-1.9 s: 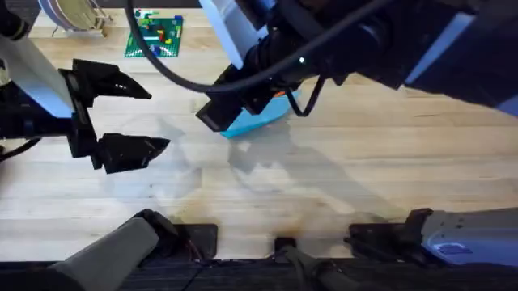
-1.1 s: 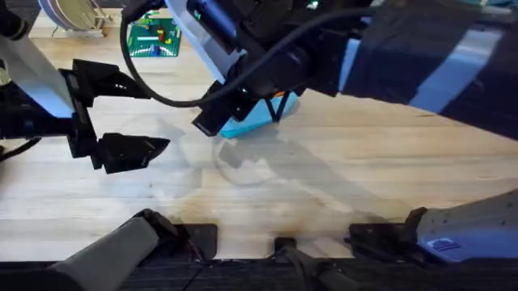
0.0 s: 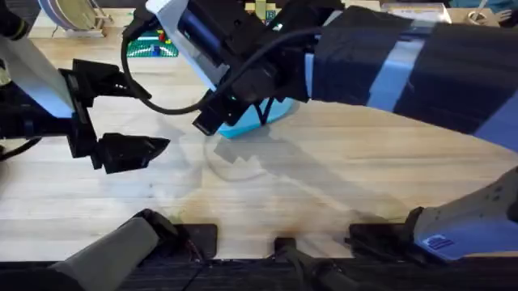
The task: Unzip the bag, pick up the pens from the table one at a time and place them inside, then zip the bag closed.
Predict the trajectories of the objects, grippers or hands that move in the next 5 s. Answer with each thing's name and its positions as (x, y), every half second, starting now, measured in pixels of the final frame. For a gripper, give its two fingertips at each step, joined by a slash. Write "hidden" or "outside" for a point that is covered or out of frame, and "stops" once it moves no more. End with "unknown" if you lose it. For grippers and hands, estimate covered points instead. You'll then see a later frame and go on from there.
robot's right gripper: (210, 117)/(230, 93) (211, 117)/(229, 96) (213, 115)/(229, 96) (213, 108)/(228, 92) (215, 108)/(228, 93) (218, 104)/(225, 96) (222, 100)/(223, 99) (223, 99)/(223, 99) (225, 96)/(225, 96) (224, 92)/(225, 92) (225, 89)/(225, 89)

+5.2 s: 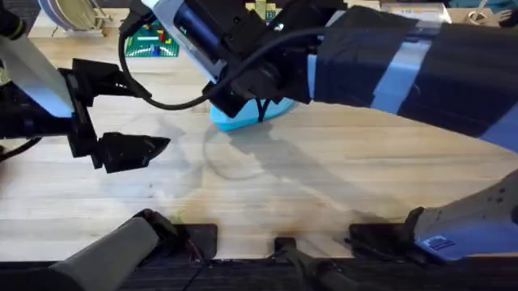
robot's left gripper: (150, 95)/(170, 135) (168, 97)/(178, 136) (185, 91)/(192, 125) (199, 85)/(205, 118) (211, 82)/(216, 114) (217, 79)/(222, 110) (217, 80)/(222, 110) (219, 89)/(220, 99) (220, 95)/(220, 95) stops
robot's right gripper: (225, 89)/(225, 89) (225, 89)/(225, 89) (225, 89)/(225, 89) (225, 89)/(225, 89) (225, 89)/(225, 89) (225, 89)/(225, 89) (225, 89)/(225, 89) (225, 89)/(225, 89) (225, 89)/(225, 89) (236, 86)/(236, 86) (247, 80)/(247, 80)

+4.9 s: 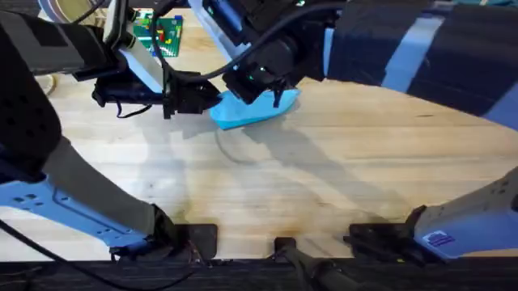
robot's right gripper: (244, 81)/(244, 81) (257, 78)/(257, 78) (268, 73)/(268, 73) (284, 70)/(284, 70) (296, 65)/(296, 65) (305, 63)/(306, 63) (313, 68)/(313, 68) (319, 72)/(319, 72) (345, 69)/(345, 69) (345, 70)/(345, 70) (353, 58)/(353, 58)

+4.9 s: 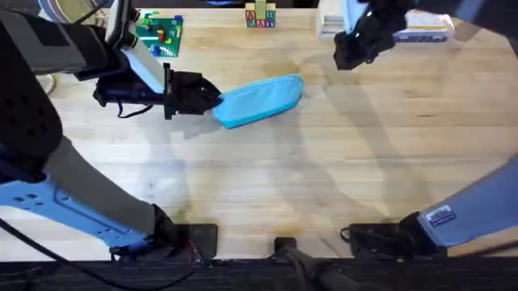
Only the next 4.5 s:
robot's left gripper: (221, 95)/(221, 95) (221, 95)/(221, 95) (221, 95)/(221, 95) (221, 95)/(221, 95) (221, 95)/(221, 95) (218, 82)/(223, 109) (218, 81)/(223, 111) (218, 80)/(223, 112) (213, 82)/(217, 123) (195, 83)/(209, 122)
robot's right gripper: (349, 64)/(349, 64) (353, 42)/(353, 42) (354, 39)/(354, 39) (363, 60)/(363, 60) (337, 77)/(387, 58) stops

